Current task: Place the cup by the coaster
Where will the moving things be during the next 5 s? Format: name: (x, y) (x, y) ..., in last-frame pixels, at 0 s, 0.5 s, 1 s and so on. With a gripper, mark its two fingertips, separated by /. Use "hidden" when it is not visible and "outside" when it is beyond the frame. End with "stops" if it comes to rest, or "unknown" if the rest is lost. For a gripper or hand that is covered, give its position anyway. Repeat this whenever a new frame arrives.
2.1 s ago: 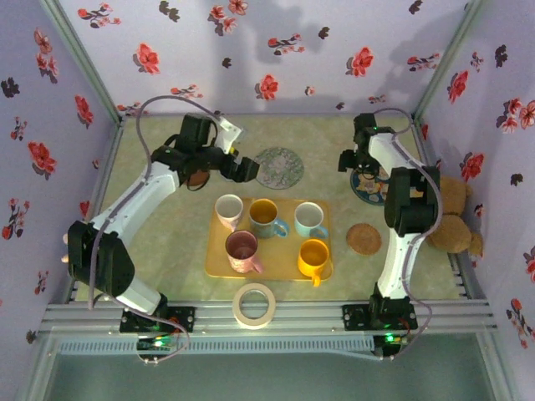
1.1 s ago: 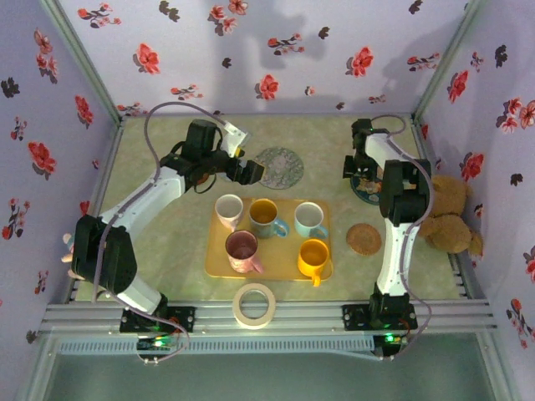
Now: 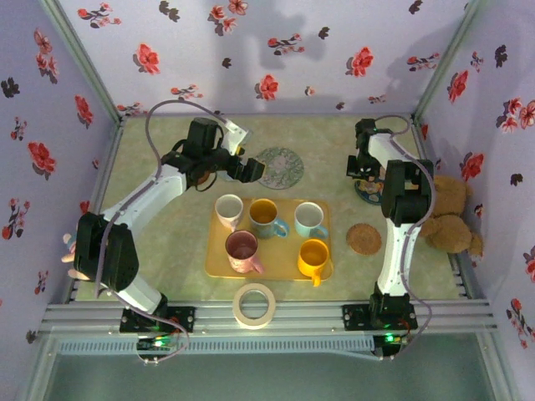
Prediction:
blue cartoon coaster: (380, 183) (376, 183) (365, 179) (353, 175) (347, 174) (343, 173) (340, 172) stops
robot's left gripper: (245, 152)/(265, 166) (244, 152)/(264, 166) (244, 152)/(264, 166) (244, 152)/(264, 166) (243, 152)/(263, 166) (243, 152)/(263, 166) (243, 152)/(263, 166) (242, 152)/(263, 166) (243, 145)/(264, 159) (238, 141)/(260, 157) (245, 159)/(265, 177)
robot's right gripper: (357, 179)/(358, 179) (352, 179)/(353, 179) (343, 172)/(343, 172) (329, 167)/(330, 167) (323, 169)/(323, 169) (319, 168)/(319, 168) (313, 168)/(321, 169) (307, 165)/(324, 168) (313, 148)/(340, 151) (330, 161)/(356, 164) (345, 197)/(360, 201)

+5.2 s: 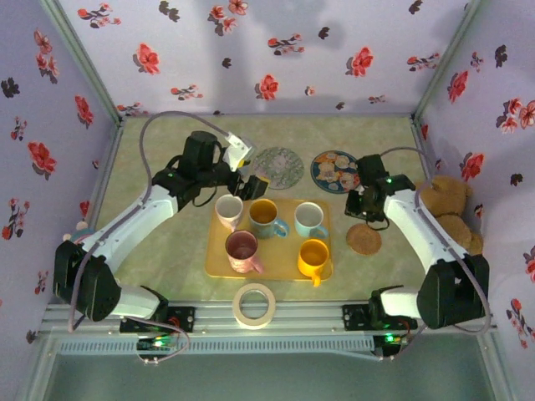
tan woven coaster: (364, 239) (364, 239) (364, 237) (366, 229) (371, 213) (379, 202) (384, 191) (385, 183) (385, 179) stops
robot's left gripper: (250, 162)/(269, 182) (252, 166)/(270, 185) (256, 168)/(273, 187) (259, 165)/(276, 183) (261, 161)/(279, 178) (261, 158)/(280, 174) (261, 156)/(281, 170) (261, 154)/(281, 168) (260, 153)/(281, 167) (260, 146)/(282, 159) (249, 140)/(273, 151)
robot's right gripper: (352, 211)/(360, 214) (366, 239)/(367, 239) (366, 242)/(367, 242) (369, 232)/(369, 233) (373, 216)/(374, 216) (381, 206)/(382, 206) (387, 192)/(388, 192) (387, 180)/(387, 180) (386, 174)/(387, 174) (385, 169)/(391, 172) (376, 156)/(395, 162)

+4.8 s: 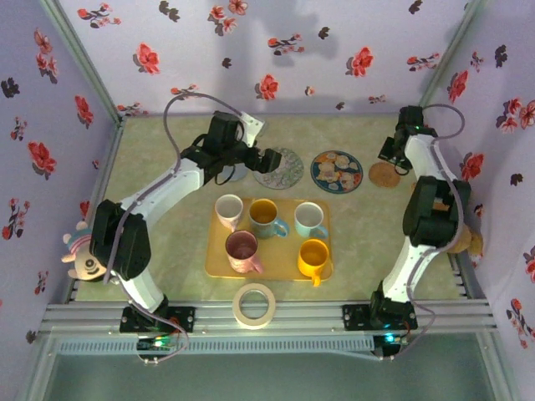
robot's left gripper: (257, 143)/(280, 156) (228, 142)/(255, 151) (207, 158)/(234, 162) (215, 167)/(237, 167) (232, 170)/(249, 169) (243, 182)/(253, 181) (241, 194)/(250, 193) (233, 200)/(242, 198) (225, 202)/(234, 201) (214, 203)/(223, 202) (206, 212)/(207, 212)
robot's right gripper: (385, 157)/(399, 163) (360, 157)/(390, 164) (335, 176)/(365, 176) (315, 195)/(342, 186) (303, 201)/(328, 191) (301, 201)/(326, 191) (303, 199)/(329, 188) (304, 199)/(330, 188) (304, 201)/(330, 189) (301, 202)/(327, 190) (300, 202)/(325, 189)

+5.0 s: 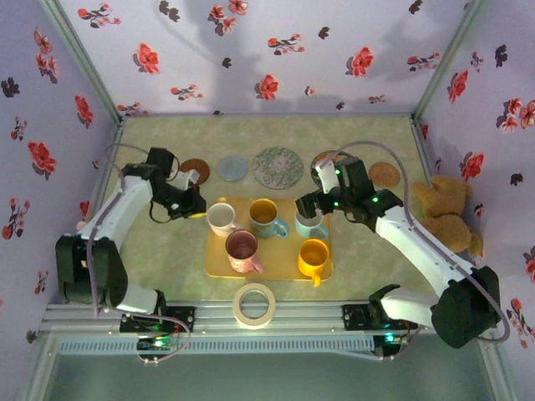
small white mug: (223, 220) (223, 220) (224, 218) (226, 215) (229, 211) (229, 210) stops
robot's left gripper: (206, 213)/(207, 212) (206, 235)/(206, 235) (211, 230)/(211, 230) (211, 219)/(211, 219) (214, 205)/(214, 205) (209, 203)/(209, 203) (208, 226)/(221, 224) (207, 229)/(222, 228) (215, 223)/(226, 223) (218, 224)/(226, 225) (220, 221)/(224, 222)
robot's right gripper: (300, 202)/(325, 189) (301, 204)/(326, 191) (301, 204)/(326, 191) (302, 204)/(327, 191) (302, 203)/(328, 190) (302, 203)/(328, 190) (301, 204)/(327, 190) (298, 208)/(321, 192) (294, 219)/(313, 197) (293, 220)/(310, 197) (289, 222)/(306, 198)

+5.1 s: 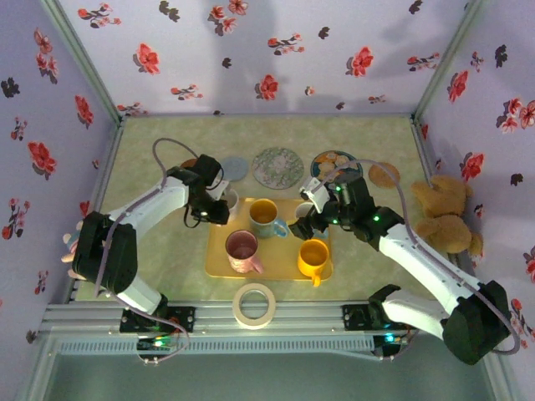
small white mug: (226, 206) (225, 203) (219, 181) (208, 159) (193, 156) (192, 159) stops
robot's left gripper: (220, 221)/(224, 221) (218, 218)/(222, 218) (214, 197)/(218, 198) (199, 168)/(203, 168) (189, 168)/(193, 168) (187, 171)/(191, 171) (186, 167)/(190, 167) (186, 169)/(189, 169) stops
robot's right gripper: (289, 222)/(305, 198) (288, 220)/(305, 196) (285, 206)/(305, 184) (276, 181)/(298, 161) (272, 179)/(293, 161) (266, 176)/(287, 159) stops

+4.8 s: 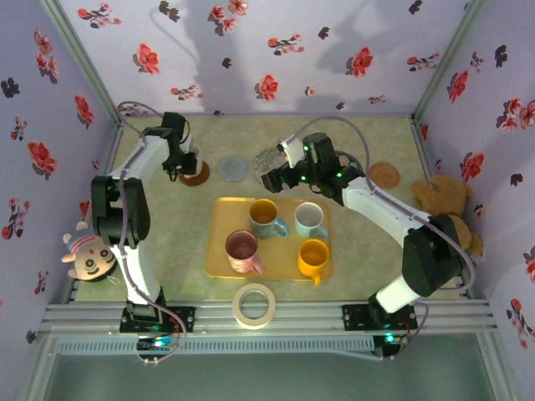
robot's left gripper: (184, 172)/(190, 172) (180, 172)/(194, 172) (170, 159)/(194, 158) (171, 153)/(201, 153) (185, 195)/(207, 191) (210, 233)/(214, 231) (220, 243)/(220, 243) (225, 247)/(225, 247) (228, 242)/(229, 242) (226, 230)/(226, 230) (219, 240)/(219, 240)
robot's right gripper: (264, 176)/(286, 160) (264, 176)/(286, 160) (264, 175)/(287, 157) (271, 196)/(292, 173) (281, 224)/(296, 203) (283, 245)/(286, 240) (275, 248)/(275, 247) (269, 247)/(269, 246) (265, 251)/(266, 251) (264, 253)/(264, 253) (270, 243)/(270, 242)

